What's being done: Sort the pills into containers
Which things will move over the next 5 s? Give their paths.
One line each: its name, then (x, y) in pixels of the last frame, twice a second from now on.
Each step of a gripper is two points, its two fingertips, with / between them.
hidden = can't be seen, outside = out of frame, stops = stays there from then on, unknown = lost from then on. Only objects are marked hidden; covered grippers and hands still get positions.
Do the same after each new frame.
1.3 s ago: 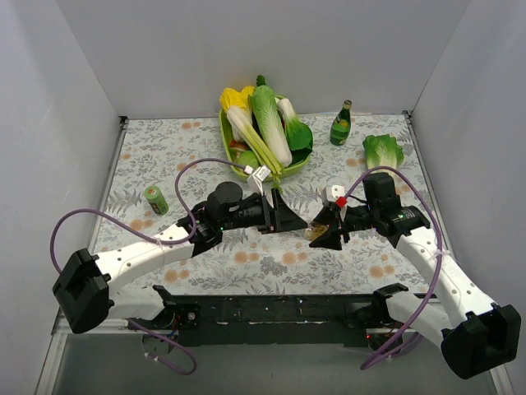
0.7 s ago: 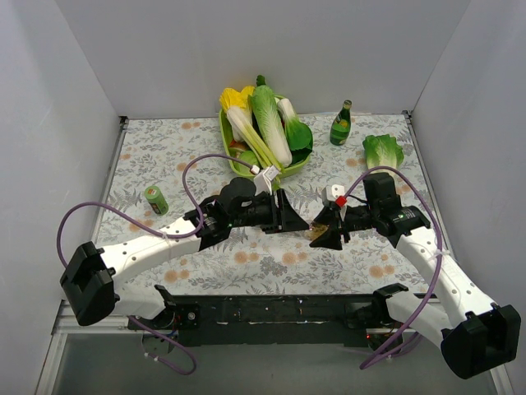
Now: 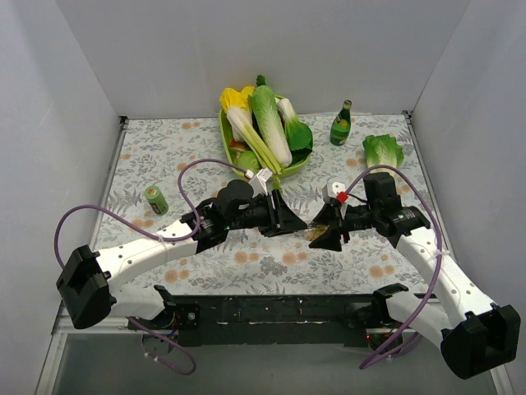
clear pill bottle: (316, 232) (316, 232) (315, 231) (315, 230) (314, 230) (323, 207) (388, 91) (411, 142) (418, 128) (391, 153) (338, 186)
robot's left gripper: (300, 229)/(306, 226) (299, 228)/(306, 225) (299, 227)/(305, 224) (297, 227)/(304, 224) (297, 227)/(304, 223) (277, 204)/(295, 200) (208, 186)/(218, 189) (222, 192)/(237, 195) (229, 196)/(244, 200) (237, 203)/(254, 208) (238, 206)/(257, 215)
robot's right gripper: (308, 244)/(307, 226) (307, 241)/(307, 226) (307, 241)/(307, 225) (308, 242)/(307, 223) (308, 241)/(307, 224) (314, 218)/(313, 201) (379, 97)/(381, 84) (393, 162)/(400, 125) (401, 132)/(405, 108) (377, 167)/(381, 143) (325, 203)/(328, 184)

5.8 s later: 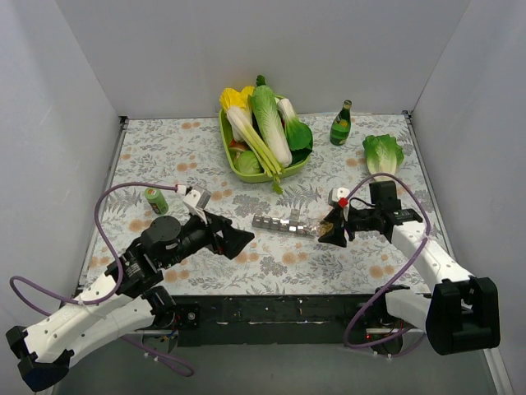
clear pill bottle: (322, 228) (316, 230) (311, 230) (308, 226) (306, 228) (306, 226) (306, 225) hidden hidden hidden hidden
robot's right gripper: (318, 238)/(320, 223) (314, 242)/(316, 228) (310, 238)/(313, 224) (307, 233)/(311, 219) stops

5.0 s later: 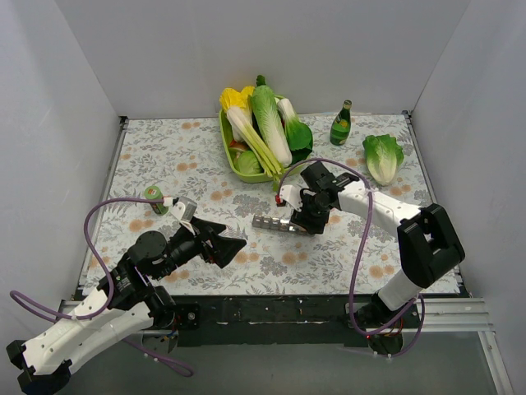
clear pill bottle: hidden hidden hidden hidden (306, 219) (310, 212) stops
robot's left gripper: (226, 225)/(246, 239) (226, 226)/(246, 240) (225, 226)/(246, 240) (226, 227)/(246, 240) (228, 227)/(248, 239) (222, 237)/(245, 237) (203, 237)/(229, 225) (201, 246)/(220, 235) (203, 241)/(221, 233) (206, 241)/(217, 238) (226, 228)/(237, 224)
robot's right gripper: (309, 233)/(312, 218) (310, 232)/(312, 218) (309, 232)/(312, 218) (309, 233)/(311, 219) (310, 232)/(313, 218) (307, 222)/(310, 206) (308, 223)/(307, 202) stops

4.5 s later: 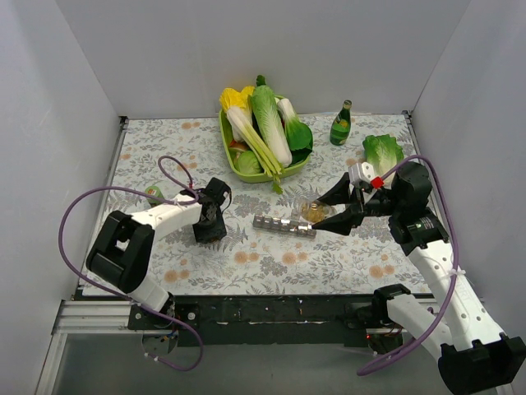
clear pill bottle: (313, 211) (313, 211) (312, 211) (312, 211) (311, 212) (311, 212) (311, 213) (312, 214) (312, 216) (309, 222) (306, 223)
robot's left gripper: (206, 241)/(217, 238) (229, 226)/(240, 222) (270, 204)/(275, 199) (282, 204)/(286, 198) (288, 205)/(293, 199) (291, 209)/(297, 202) (295, 211)/(302, 205) (295, 211)/(303, 206) (296, 214)/(304, 209) (295, 214)/(301, 213) (295, 214)/(305, 213)
robot's right gripper: (311, 224)/(310, 204) (312, 224)/(310, 204) (311, 226)/(310, 207) (310, 223)/(310, 205) (309, 224)/(309, 207) (308, 223)/(309, 205) (307, 225)/(308, 207) (307, 225)/(309, 207) (307, 228)/(309, 210) (306, 231)/(305, 218) (305, 234)/(303, 221)

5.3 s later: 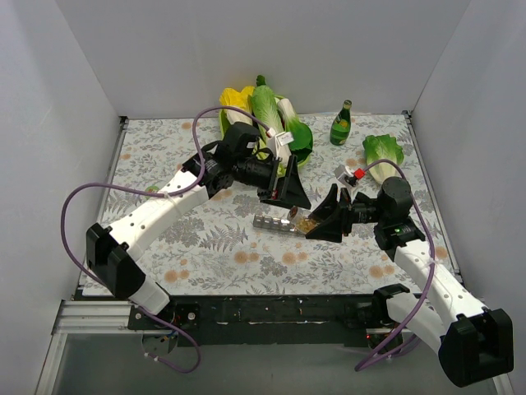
clear pill bottle: (304, 221) (306, 220) (311, 216) (313, 216) (315, 217) (314, 222) (311, 223) (310, 218) (310, 215) (312, 216) (315, 218)
robot's left gripper: (293, 207)/(311, 206) (269, 196)/(288, 194) (283, 208)/(297, 199) (289, 213)/(304, 204) (297, 214)/(305, 210) (299, 218)/(307, 216) (298, 222)/(307, 226) (283, 206)/(300, 208) (281, 213)/(300, 203) (292, 214)/(309, 202) (300, 214)/(309, 209)
robot's right gripper: (305, 233)/(303, 220) (307, 233)/(305, 217) (310, 227)/(311, 209) (310, 227)/(311, 209) (310, 227)/(311, 209) (309, 233)/(310, 217) (307, 239)/(304, 227) (308, 240)/(305, 226) (309, 226)/(310, 208) stops

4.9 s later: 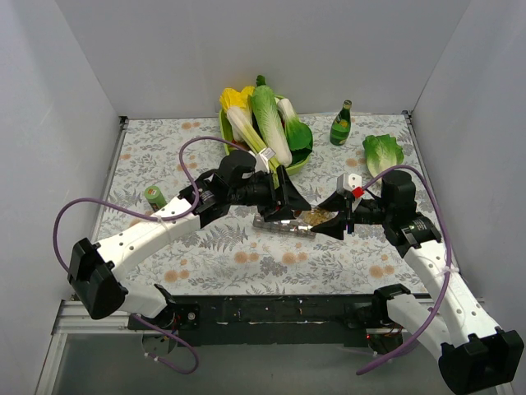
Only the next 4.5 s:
robot's left gripper: (297, 215)/(310, 207) (300, 216)/(308, 214) (301, 214)/(310, 219) (294, 200)/(311, 208) (281, 202)/(299, 196) (290, 208)/(309, 196) (299, 209)/(310, 202) (301, 212)/(308, 211) (301, 209)/(310, 221) (269, 197)/(283, 199)
robot's right gripper: (310, 227)/(312, 209) (309, 231)/(309, 215) (307, 234)/(304, 223) (309, 234)/(306, 222) (310, 219)/(311, 201) (312, 221)/(314, 203) (311, 221)/(314, 203) (309, 228)/(310, 212) (308, 235)/(306, 223) (311, 229)/(311, 213)

